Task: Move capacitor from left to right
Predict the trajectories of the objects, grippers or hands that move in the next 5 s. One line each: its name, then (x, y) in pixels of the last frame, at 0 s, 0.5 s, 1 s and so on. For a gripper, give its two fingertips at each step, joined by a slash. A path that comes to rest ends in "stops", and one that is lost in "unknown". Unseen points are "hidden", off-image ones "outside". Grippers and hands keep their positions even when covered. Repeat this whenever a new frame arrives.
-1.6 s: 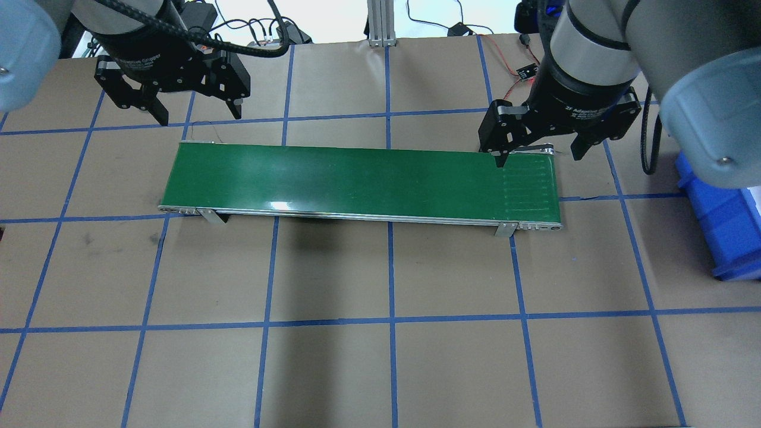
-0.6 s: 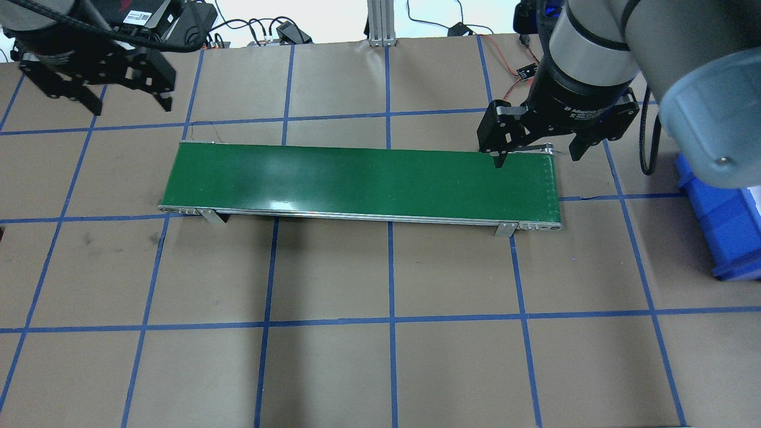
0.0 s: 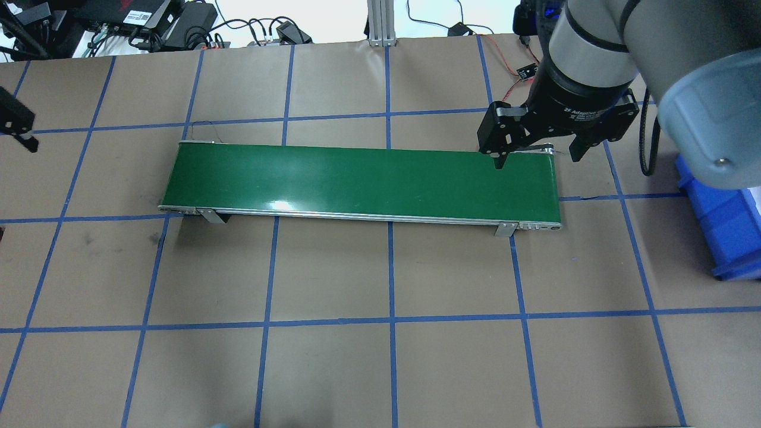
small dark cylindrical capacitor: (0, 234) (0, 234) (0, 234) (0, 234) (0, 234) (0, 234) (0, 234) hidden hidden (28, 174) (100, 146)
robot's left gripper: outside/(28, 145) outside outside outside outside outside/(3, 231) outside outside outside (12, 168)/(28, 167) (95, 136)/(111, 137)

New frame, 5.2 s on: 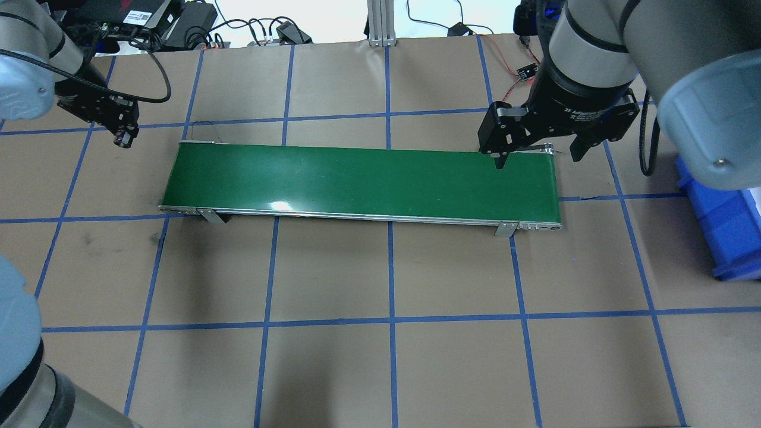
small dark cylindrical capacitor: (124, 138) (164, 146) (185, 160) (194, 168) (209, 170) (224, 172) (247, 172) (266, 173) (286, 174) (306, 174) (327, 175)
robot's left gripper: (119, 129)/(134, 130) (163, 131)/(178, 133) (180, 155)/(195, 155) (190, 164)/(205, 164) (193, 164)/(210, 164) (191, 155)/(222, 155) (188, 152)/(239, 151) (155, 147)/(218, 146) (159, 141)/(223, 141) (163, 135)/(226, 136) (165, 136)/(228, 137)
robot's right gripper: (500, 161)/(570, 155) (500, 161)/(570, 155) (500, 161)/(570, 155) (501, 160)/(572, 154) (501, 160)/(570, 154) (501, 161)/(570, 155) (499, 161)/(567, 154) (488, 168)/(549, 162) (475, 169)/(529, 163) (456, 173)/(505, 173) (455, 175)/(499, 179)

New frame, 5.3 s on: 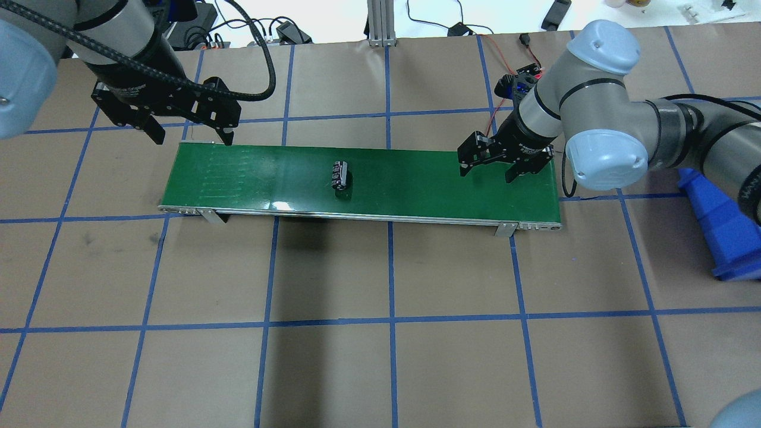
small dark cylindrical capacitor: (340, 176) (361, 176) (381, 177) (403, 177) (422, 178) (442, 180) (463, 178) (503, 146) (574, 127) hidden hidden
robot's right gripper: (464, 170)/(506, 177) (464, 168)/(505, 176) (462, 167)/(502, 175) (449, 163)/(489, 170) (432, 160)/(472, 169) (426, 176)/(461, 180) (453, 192)/(469, 191) (488, 159)/(505, 157) (616, 135)/(633, 130) outside outside

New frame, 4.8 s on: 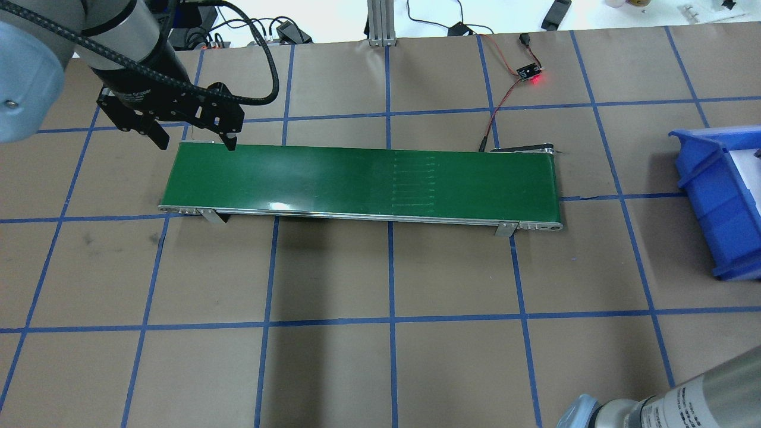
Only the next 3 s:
robot's right gripper: outside outside (732, 140)/outside (610, 133)/(663, 109) (540, 141)/(600, 126) stops

